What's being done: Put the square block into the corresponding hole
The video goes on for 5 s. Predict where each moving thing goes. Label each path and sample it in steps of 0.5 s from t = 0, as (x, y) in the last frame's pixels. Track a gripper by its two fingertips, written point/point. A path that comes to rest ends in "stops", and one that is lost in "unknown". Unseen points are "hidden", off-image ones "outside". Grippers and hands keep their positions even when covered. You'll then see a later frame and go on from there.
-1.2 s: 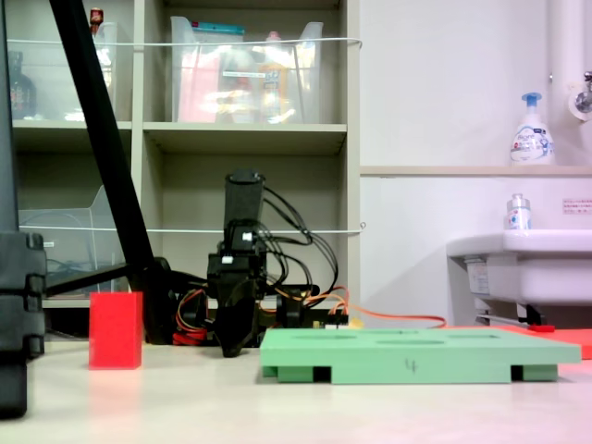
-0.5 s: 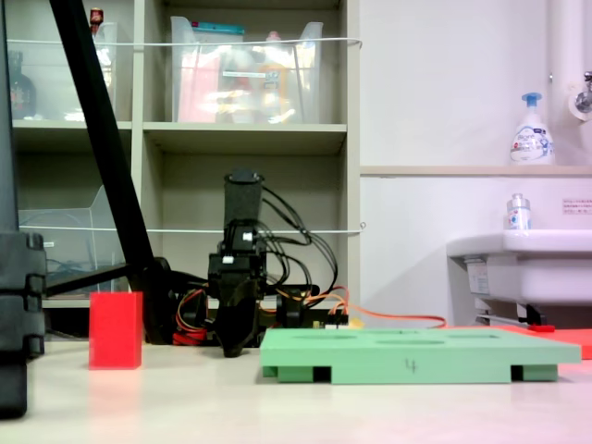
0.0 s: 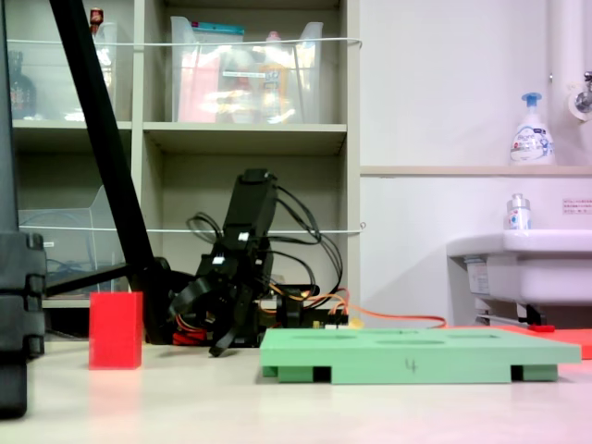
red square block: (116, 330) (116, 330) (116, 330) (116, 330) (116, 330) (134, 327) (135, 304) (236, 301) (337, 297) (438, 293) (468, 306)
black robot gripper: (170, 317)/(215, 354) (148, 240)/(212, 258) (99, 214)/(180, 255) (60, 267)/(163, 316) (71, 310)/(155, 336) (104, 324)/(162, 333) (111, 302)/(165, 314) (211, 300)/(265, 307) (310, 299)/(364, 299) (410, 298)/(464, 291) (439, 315)/(493, 302)

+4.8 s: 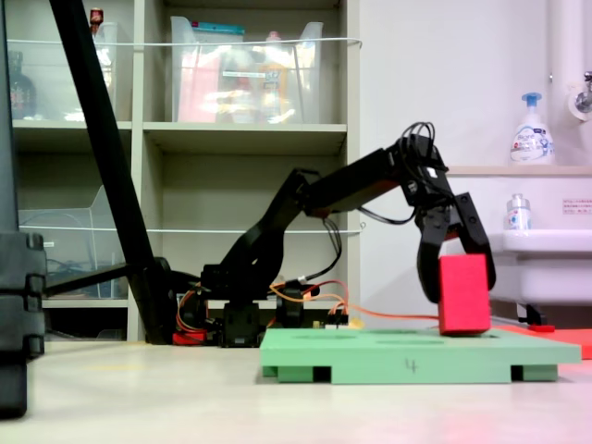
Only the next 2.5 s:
red square block: (464, 294) (473, 324) (472, 331) stops
black robot gripper: (435, 302)/(489, 290) (446, 334)/(499, 320) (392, 315)/(504, 333) (306, 279)/(391, 313) (220, 242)/(278, 292) (168, 220)/(210, 280)

